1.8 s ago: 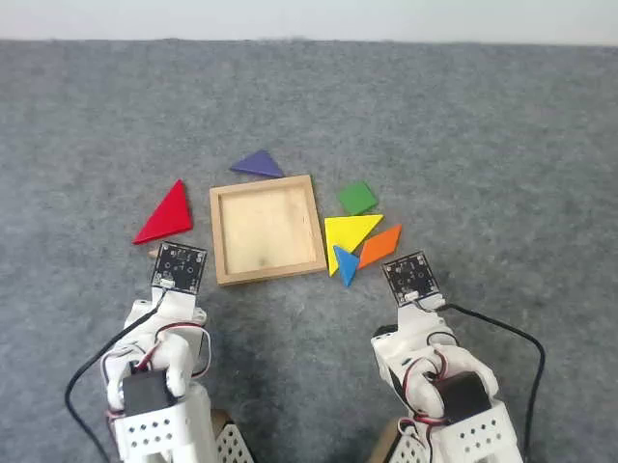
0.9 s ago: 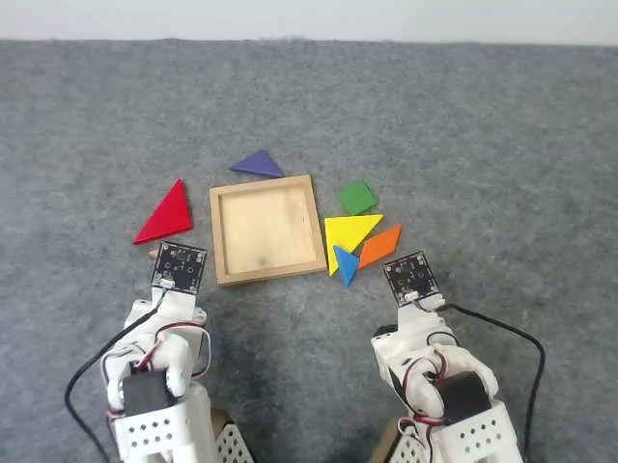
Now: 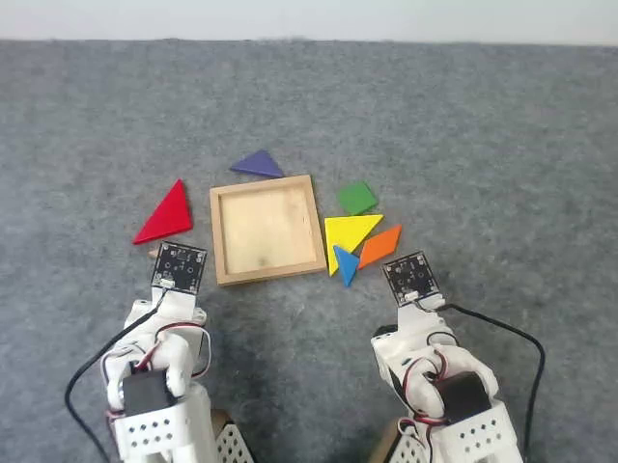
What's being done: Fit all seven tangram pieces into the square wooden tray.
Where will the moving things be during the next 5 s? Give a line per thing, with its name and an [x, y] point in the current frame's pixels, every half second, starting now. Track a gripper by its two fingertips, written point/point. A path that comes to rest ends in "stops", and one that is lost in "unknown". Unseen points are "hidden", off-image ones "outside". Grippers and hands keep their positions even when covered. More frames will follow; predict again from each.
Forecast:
small blue triangle: [347, 263] [347, 263] [347, 263] [347, 263] hidden hidden hidden [351, 287] [352, 291] [353, 295] [353, 296]
right gripper: [390, 330]/[399, 326] [387, 331]/[396, 327] [376, 328]/[385, 324] [363, 306]/[372, 302] [352, 281]/[361, 276] [343, 261]/[351, 255] [341, 260]/[350, 254] [345, 272]/[354, 267] [347, 273]/[355, 268] [348, 272]/[357, 266] [355, 259]/[366, 255]

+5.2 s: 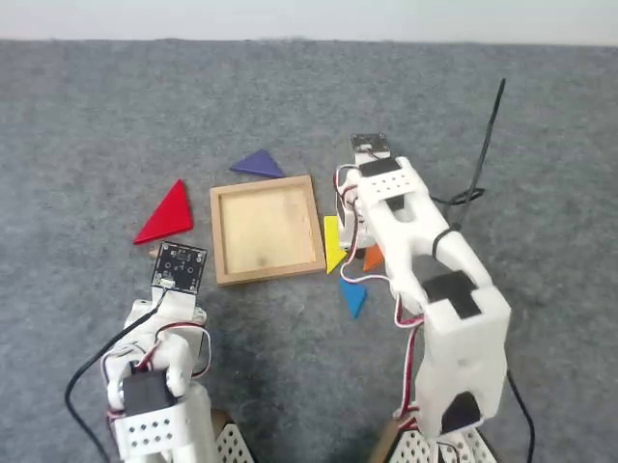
large yellow triangle: [347, 236] [346, 235] [346, 235] [345, 235] [345, 234] [346, 235] [356, 243] [356, 243] [354, 240] [361, 237] [365, 231]
orange parallelogram: [382, 251] [383, 252] [383, 252] [387, 255] [388, 256] [389, 256] [406, 258] stops
right gripper: [359, 253]/[371, 249] [358, 247]/[374, 243] [333, 224]/[371, 231] [326, 220]/[372, 235] [323, 217]/[372, 238] [323, 218]/[370, 241] [333, 225]/[377, 249] [330, 227]/[371, 249] [330, 222]/[371, 243] [338, 225]/[374, 236] [326, 238]/[364, 240]

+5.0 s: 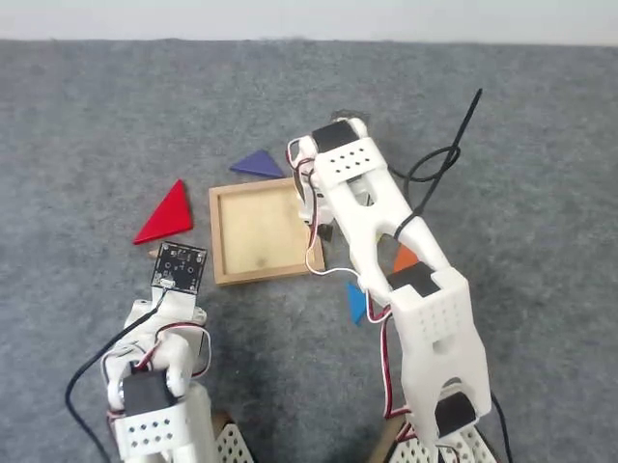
large yellow triangle: [365, 231] [365, 231] [365, 229] [365, 229] [358, 229] [346, 228] hidden hidden [263, 217] stops
left gripper: [175, 314]/[177, 307] [175, 314]/[177, 307] [175, 314]/[177, 307] [175, 314]/[177, 307] [175, 314]/[177, 307] [175, 314]/[177, 307] [175, 314]/[177, 307] [175, 314]/[177, 307] [175, 314]/[177, 307] [175, 312]/[181, 310] [178, 301]/[183, 307]
right gripper: [326, 238]/[364, 240] [338, 224]/[377, 231] [338, 222]/[376, 230] [340, 223]/[376, 231] [332, 229]/[369, 229] [306, 235]/[333, 220] [273, 238]/[276, 210] [272, 238]/[267, 208] [270, 236]/[263, 204] [303, 216]/[296, 185] [338, 197]/[358, 176]

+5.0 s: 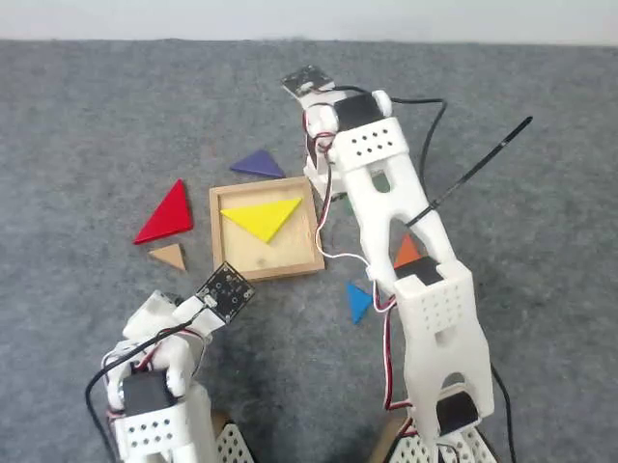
square wooden tray: [266, 230] [266, 230] [266, 231] [270, 244] [278, 264] [281, 272] stops
large yellow triangle: [263, 217] [263, 217] [263, 218] [268, 232] [276, 254] [279, 260] [279, 246] stops
left gripper: [178, 301]/[183, 307] [170, 300]/[176, 305] [162, 299]/[169, 305] [162, 299]/[169, 305] [162, 299]/[169, 305] [162, 299]/[169, 305] [162, 299]/[169, 305] [162, 299]/[169, 305] [134, 277]/[150, 283] [104, 244]/[131, 250] [108, 222]/[142, 234]
right gripper: [338, 197]/[358, 176] [302, 226]/[317, 210] [294, 250]/[306, 238] [298, 280]/[310, 269] [303, 296]/[314, 286] [294, 292]/[303, 284] [283, 273]/[293, 264] [292, 261]/[301, 254] [331, 268]/[341, 261] [341, 269]/[350, 262] [322, 260]/[331, 253]

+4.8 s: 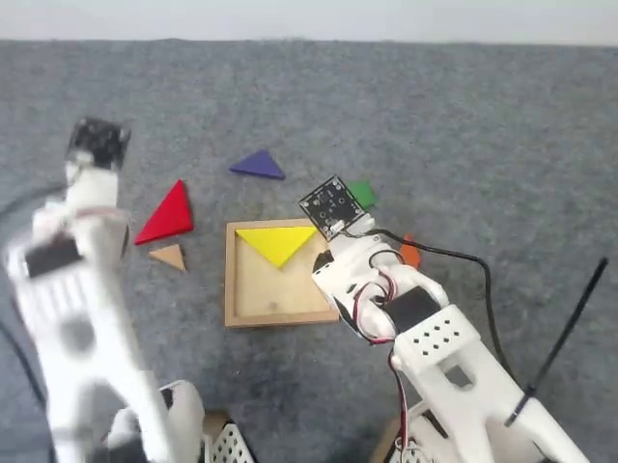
left gripper: [95, 230]/[126, 236] [127, 212]/[168, 231] [140, 203]/[189, 228] [144, 206]/[196, 233] [147, 209]/[198, 238] [148, 210]/[197, 240] [149, 212]/[196, 242] [150, 205]/[188, 229] [150, 193]/[175, 207] [161, 191]/[176, 206] [169, 196]/[177, 215]

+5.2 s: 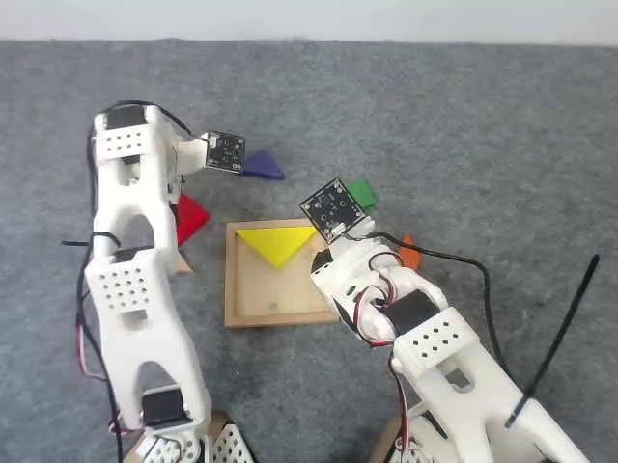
large red triangle: [181, 218] [181, 218] [181, 218] [176, 220] [172, 223] [164, 229] [154, 238] [154, 238] [154, 238] [153, 256] [152, 278]
small tan triangle: [175, 263] [175, 263] [174, 264] [175, 267] [176, 269] [176, 272] [176, 274] [176, 274] [176, 274] [179, 276] [184, 279]
left gripper: [167, 197]/[172, 215] [156, 198]/[160, 214] [150, 198]/[154, 211] [150, 197]/[158, 208] [151, 197]/[163, 205] [129, 220]/[140, 228] [91, 258]/[99, 268] [118, 206]/[128, 211] [127, 207]/[138, 211] [122, 233]/[132, 238] [113, 261]/[124, 267]

